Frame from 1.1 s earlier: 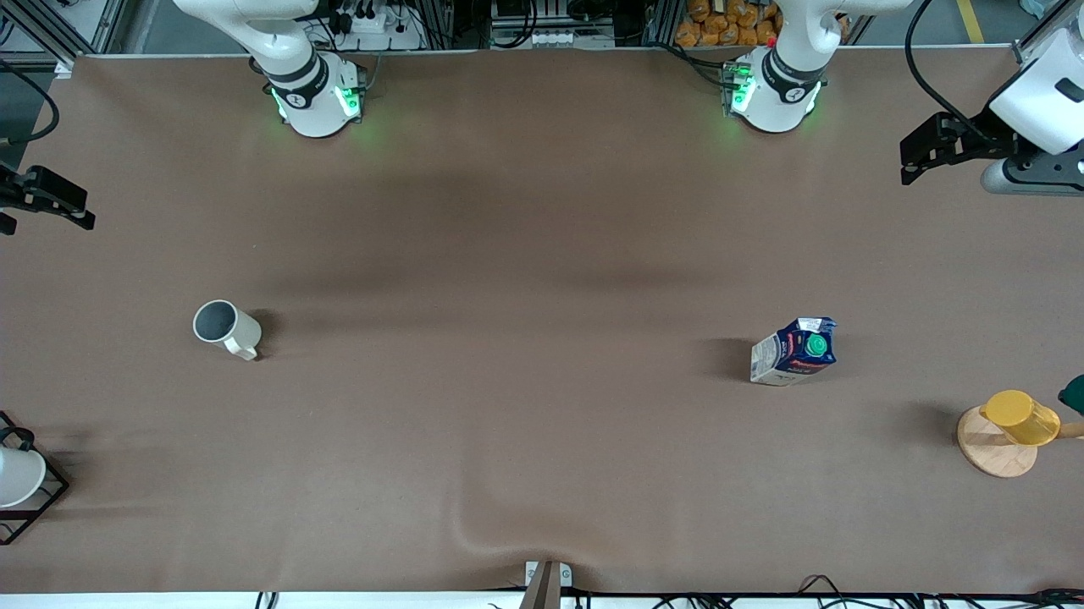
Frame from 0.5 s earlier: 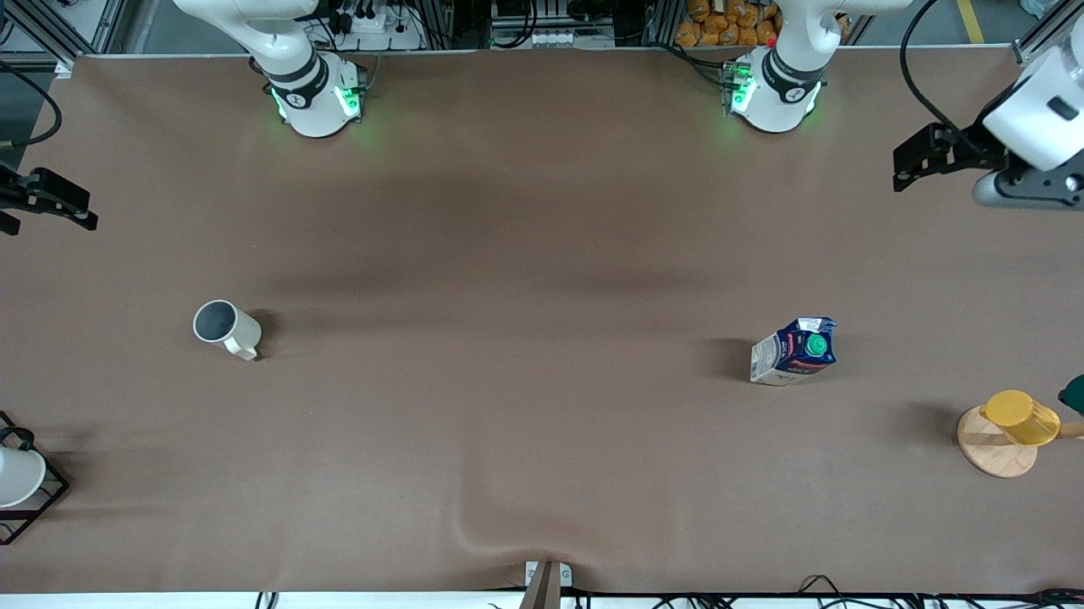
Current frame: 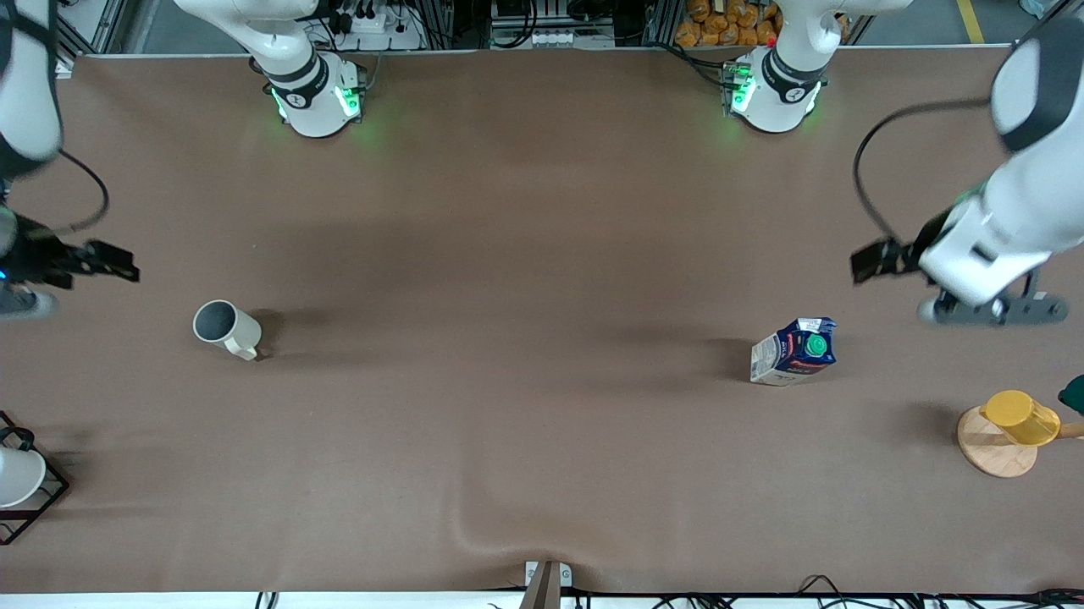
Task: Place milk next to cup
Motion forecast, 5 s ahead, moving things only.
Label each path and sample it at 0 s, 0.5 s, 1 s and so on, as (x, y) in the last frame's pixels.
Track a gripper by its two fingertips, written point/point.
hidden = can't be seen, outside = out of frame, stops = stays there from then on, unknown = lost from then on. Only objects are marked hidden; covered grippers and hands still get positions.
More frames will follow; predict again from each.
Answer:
white mug with grey interior: (227, 328) (227, 328) (227, 328) (231, 330) (254, 332) (317, 320) (431, 315) (509, 324) (540, 326) stops
blue and white milk carton: (793, 352) (793, 352) (793, 352) (793, 352) (793, 353) (798, 356) (790, 353) (751, 336) (726, 322) hidden hidden
robot's left gripper: (858, 276)/(926, 276) (817, 335)/(875, 332) (795, 346)/(850, 348) (787, 340)/(840, 343) (783, 342)/(828, 344) (797, 347)/(820, 348) (811, 344)/(830, 345) (757, 323)/(776, 323) (731, 308)/(749, 307) (717, 299)/(736, 299) (660, 278)/(678, 276)
robot's right gripper: (72, 281)/(133, 275) (129, 329)/(179, 324) (163, 340)/(205, 332) (197, 338)/(210, 335) (222, 329)/(224, 329) (280, 316)/(282, 316) (408, 302)/(410, 303) (496, 311)/(498, 312) (524, 314)/(527, 316) (494, 303)/(526, 326) (362, 313)/(412, 335)

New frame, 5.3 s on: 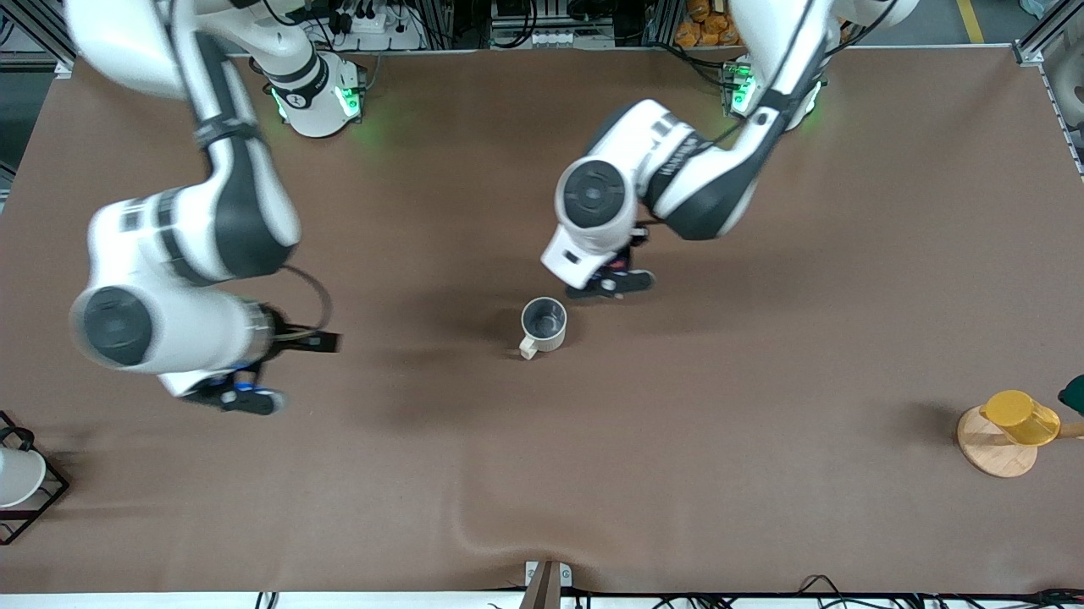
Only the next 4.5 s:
robot's left gripper: (598, 249)/(615, 247) (544, 244)/(560, 242) (542, 253)/(558, 251) (536, 260)/(555, 257) (511, 255)/(558, 248) (518, 229)/(571, 222) (685, 291)/(745, 273) (843, 244)/(914, 238) (924, 181)/(1000, 181) (924, 180)/(1000, 180)
robot's right gripper: (276, 330)/(331, 339) (136, 355)/(188, 343) (66, 316)/(123, 302) (81, 241)/(140, 234) (63, 235)/(127, 228) (35, 242)/(103, 237) (28, 242)/(100, 237) (16, 238)/(91, 234) stops

